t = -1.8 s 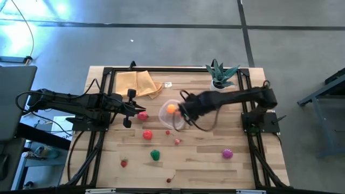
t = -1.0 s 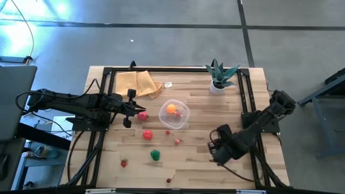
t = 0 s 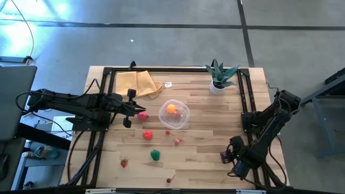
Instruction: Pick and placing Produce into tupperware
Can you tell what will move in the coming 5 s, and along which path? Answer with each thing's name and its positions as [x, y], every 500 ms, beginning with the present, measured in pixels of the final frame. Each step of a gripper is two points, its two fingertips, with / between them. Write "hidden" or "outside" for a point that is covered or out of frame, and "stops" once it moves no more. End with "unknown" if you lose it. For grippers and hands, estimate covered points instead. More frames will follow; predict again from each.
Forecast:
purple toy grapes: [226, 154] [225, 153] [224, 152] [224, 152] [224, 152] [224, 152] [224, 152] hidden hidden [219, 150] hidden
robot's right gripper: [228, 155]/[235, 153] [224, 155]/[237, 150] [222, 157]/[235, 152] [220, 156]/[233, 151] [220, 156]/[233, 151] [221, 154]/[232, 151] [221, 155]/[231, 152] [222, 154]/[230, 152] [221, 154]/[229, 152] [220, 153]/[227, 150] [207, 140]/[214, 135]

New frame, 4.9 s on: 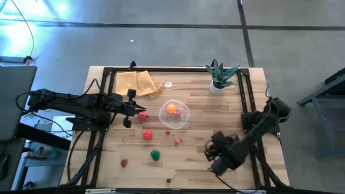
pink toy cherry: [178, 114] hidden hidden hidden hidden hidden hidden hidden hidden [178, 121] [178, 121]
robot's right gripper: [212, 145]/[220, 140] [187, 113]/[193, 107] [177, 112]/[181, 106] [175, 112]/[179, 106] [176, 114]/[179, 108] [175, 114]/[179, 108] [175, 114]/[180, 106] [177, 111]/[182, 102] [182, 133]/[186, 121] [189, 150]/[192, 138] [184, 151]/[186, 140]

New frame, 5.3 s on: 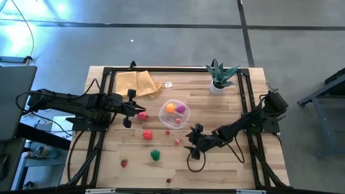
pink toy cherry: [177, 141] [177, 141] [177, 141] [177, 141] [177, 141] [177, 141] [177, 141] [177, 141] [177, 138] [180, 124] [183, 116]
robot's right gripper: [183, 147]/[185, 137] [181, 147]/[181, 137] [178, 146]/[178, 137] [177, 147]/[177, 138] [176, 148]/[176, 138] [175, 147]/[176, 139] [175, 146]/[176, 139] [175, 145]/[175, 140] [174, 144]/[175, 139] [179, 122]/[180, 117] [180, 119]/[181, 115]

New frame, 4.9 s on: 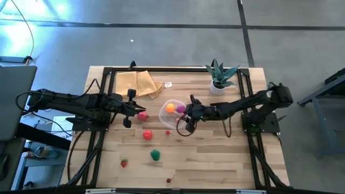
robot's right gripper: [180, 118]/[182, 114] [179, 119]/[181, 114] [180, 117]/[181, 113] [179, 118]/[181, 112] [175, 129]/[175, 121] [172, 141]/[174, 133] [167, 139]/[169, 131] [166, 137]/[169, 130] stops

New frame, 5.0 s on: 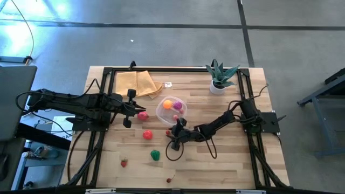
red toy cherry: [168, 133] [168, 133] [168, 133] [167, 133] [167, 133] [170, 121] [173, 111] stops
robot's right gripper: [166, 136]/[168, 130] [166, 135]/[167, 131] [166, 135]/[167, 130] [166, 134]/[167, 131] [165, 135]/[166, 132] [168, 125]/[169, 122] [172, 110]/[173, 107] [172, 113]/[173, 111] stops

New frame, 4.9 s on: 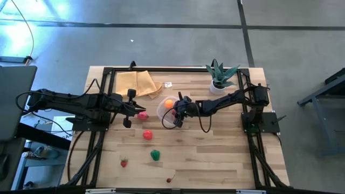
robot's right gripper: [172, 114]/[173, 110] [174, 114]/[176, 109] [176, 117]/[177, 112] [179, 136]/[179, 130] [188, 131]/[189, 126] [199, 115]/[200, 109] [202, 112]/[202, 108] [204, 103]/[204, 102] stops

